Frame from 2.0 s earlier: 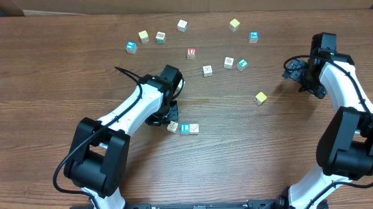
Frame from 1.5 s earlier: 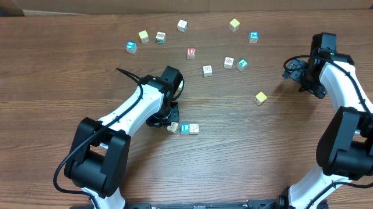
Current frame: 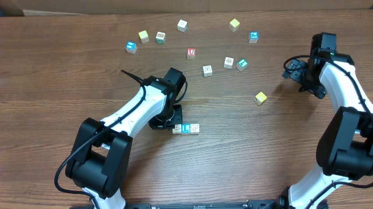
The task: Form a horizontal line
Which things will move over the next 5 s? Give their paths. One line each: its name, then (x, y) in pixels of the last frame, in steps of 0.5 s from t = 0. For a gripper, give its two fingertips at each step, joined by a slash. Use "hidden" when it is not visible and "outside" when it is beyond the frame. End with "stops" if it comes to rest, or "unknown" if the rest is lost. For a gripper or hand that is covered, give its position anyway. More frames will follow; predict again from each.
robot's left gripper: (169, 127)/(169, 127) (169, 127)/(169, 127) (171, 119)/(171, 119) (169, 124)/(169, 124) (171, 127)/(171, 127) (169, 112)/(169, 112) (180, 111)/(181, 111) (180, 109)/(180, 109) (180, 108)/(181, 108) (181, 115)/(181, 115) (179, 118)/(179, 118)

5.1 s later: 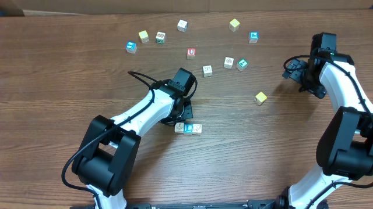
robot's left gripper: (179, 118)/(179, 118) (179, 120)/(179, 120) (180, 120)/(180, 120) (176, 114)/(176, 114) (163, 127)/(164, 127) (169, 131)/(169, 131) (170, 132)/(170, 132) (169, 134)/(169, 134) (171, 133)/(171, 133) stops

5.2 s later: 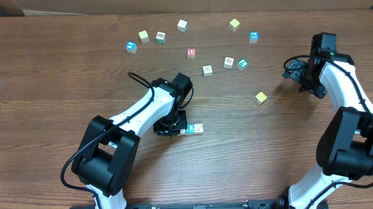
robot's left gripper: (171, 135)/(172, 134) (152, 126)/(155, 126) (139, 114)/(141, 113) (140, 113)/(140, 113) (141, 114)/(141, 114) (137, 108)/(160, 100) (145, 49)/(171, 42) (164, 30)/(188, 27) (184, 50)/(195, 49) (181, 48)/(196, 48) (183, 53)/(193, 53)

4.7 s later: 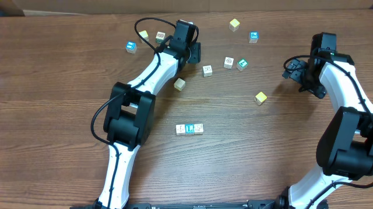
red U block: hidden hidden hidden hidden hidden (147, 110) (139, 123) (167, 138) (167, 139) hidden hidden
robot's left gripper: (181, 51)/(195, 51) (183, 52)/(192, 53) (183, 53)/(189, 53) (171, 50)/(178, 50) (155, 86)/(163, 87) (143, 108)/(150, 109) (135, 119)/(143, 119) (149, 113)/(157, 111) (150, 118)/(157, 116) (154, 134)/(165, 131) (159, 140)/(172, 138)

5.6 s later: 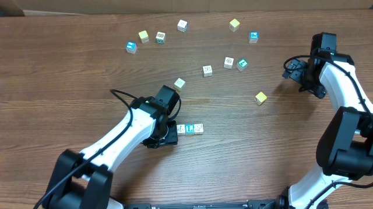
robot's left gripper: (159, 144)/(172, 142) (158, 145)/(169, 143) (157, 140)/(167, 138) (161, 134)/(170, 132) (155, 131)/(163, 128) (154, 136)/(154, 136) (158, 146)/(158, 146) (160, 148)/(160, 148) stops

